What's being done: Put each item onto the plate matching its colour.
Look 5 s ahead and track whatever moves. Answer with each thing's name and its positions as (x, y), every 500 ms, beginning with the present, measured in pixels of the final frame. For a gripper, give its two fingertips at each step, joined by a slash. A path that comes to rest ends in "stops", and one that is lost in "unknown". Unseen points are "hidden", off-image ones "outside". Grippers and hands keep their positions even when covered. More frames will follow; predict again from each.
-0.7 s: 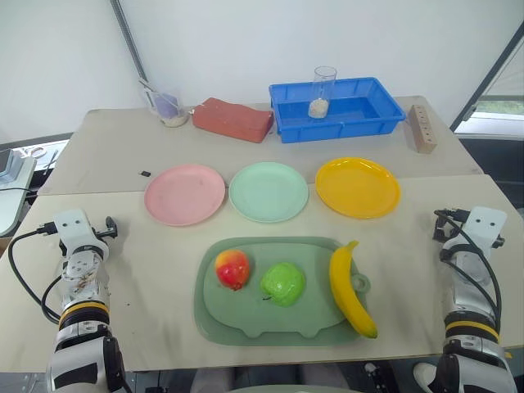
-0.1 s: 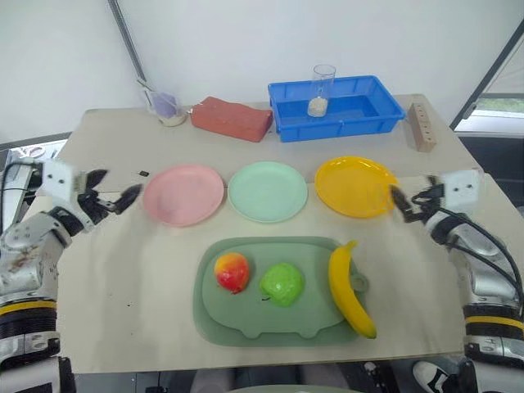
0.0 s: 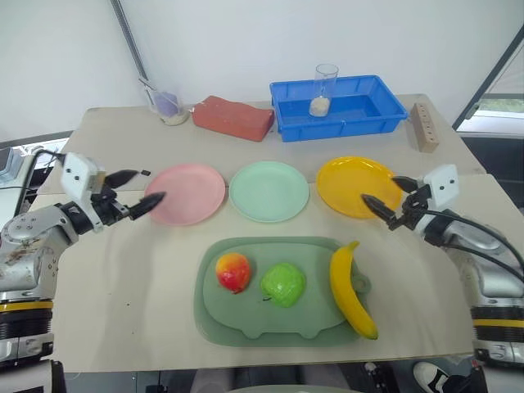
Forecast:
red-yellow pomegranate: (232, 270) (235, 270) (240, 267) (239, 255) (201, 206) (183, 182) (186, 186) stops
green guava: (283, 284) (286, 284) (288, 284) (288, 284) (288, 284) (288, 284) (288, 284) (288, 284) (290, 282) (290, 272) (281, 191)
left gripper: (166, 192)/(138, 171) (210, 249)/(199, 216) (241, 282)/(239, 244) (242, 272)/(238, 238) (211, 216)/(196, 196) (212, 209)/(195, 189) (237, 248)/(230, 214) (267, 288)/(270, 245) (288, 301)/(296, 259) (289, 292)/(296, 254) (290, 202)/(274, 183)
right gripper: (361, 195)/(391, 179) (322, 246)/(334, 210) (298, 278)/(299, 231) (295, 281)/(297, 232) (267, 225)/(282, 183) (270, 211)/(289, 173) (304, 247)/(318, 209) (326, 288)/(332, 244) (328, 303)/(334, 257) (324, 291)/(332, 246) (306, 222)/(328, 188)

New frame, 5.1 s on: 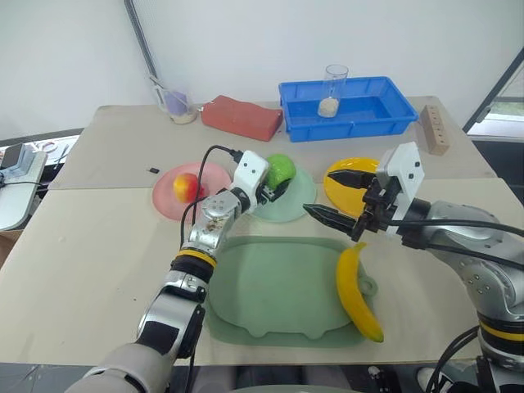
green guava: (278, 171) (269, 184) (266, 188) stops
yellow banana: (352, 295) (352, 295) (352, 295) (349, 294) (346, 294) (345, 297) (342, 244) (344, 202) (352, 193) (358, 188) (361, 188)
left gripper: (291, 180)/(269, 165) (285, 191)/(262, 176) (282, 205)/(262, 178) (275, 245)/(268, 207) (269, 284)/(274, 236) (270, 290)/(278, 240) (282, 249)/(280, 204) (292, 219)/(282, 179) (298, 212)/(284, 175) (288, 211)/(270, 178) (223, 224)/(198, 202)
right gripper: (302, 205)/(327, 174) (301, 205)/(326, 174) (314, 226)/(334, 194) (334, 257)/(331, 226) (353, 288)/(328, 258) (354, 294)/(333, 274) (345, 245)/(342, 228) (344, 206)/(353, 182) (351, 193)/(367, 164) (355, 189)/(378, 157) (355, 223)/(380, 198)

